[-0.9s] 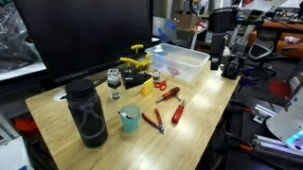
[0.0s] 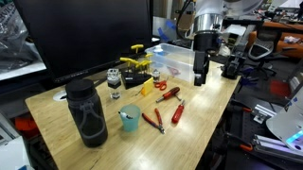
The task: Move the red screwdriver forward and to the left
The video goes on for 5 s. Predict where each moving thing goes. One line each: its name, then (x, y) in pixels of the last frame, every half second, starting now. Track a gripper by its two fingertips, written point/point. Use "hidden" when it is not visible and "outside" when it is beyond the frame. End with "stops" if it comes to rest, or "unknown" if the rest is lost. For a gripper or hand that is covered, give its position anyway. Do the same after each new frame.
red screwdriver: (178, 112) (178, 112) (178, 112) (178, 112) (178, 112) (178, 112) (178, 112) (175, 111) (172, 110) (171, 105) (169, 101)
gripper: (202, 84)/(198, 86) (201, 84)/(197, 86) (200, 93)/(189, 93) (196, 98)/(182, 98) (196, 101)/(180, 99) (190, 109)/(172, 105) (186, 117)/(168, 112) (178, 117)/(167, 112) (173, 116)/(168, 113) (177, 118)/(171, 116) (174, 105)/(168, 102)

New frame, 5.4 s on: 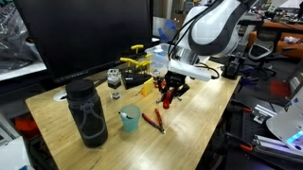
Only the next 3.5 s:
red screwdriver: (169, 97) (153, 94) (143, 93) (137, 94) (136, 97) (134, 101) stops
gripper: (169, 102)/(163, 101) (156, 99)/(150, 99) (144, 95)/(139, 96) (143, 100)/(139, 100) (142, 104)/(138, 105) (145, 103)/(136, 104) (152, 99)/(140, 100) (155, 97)/(144, 97)

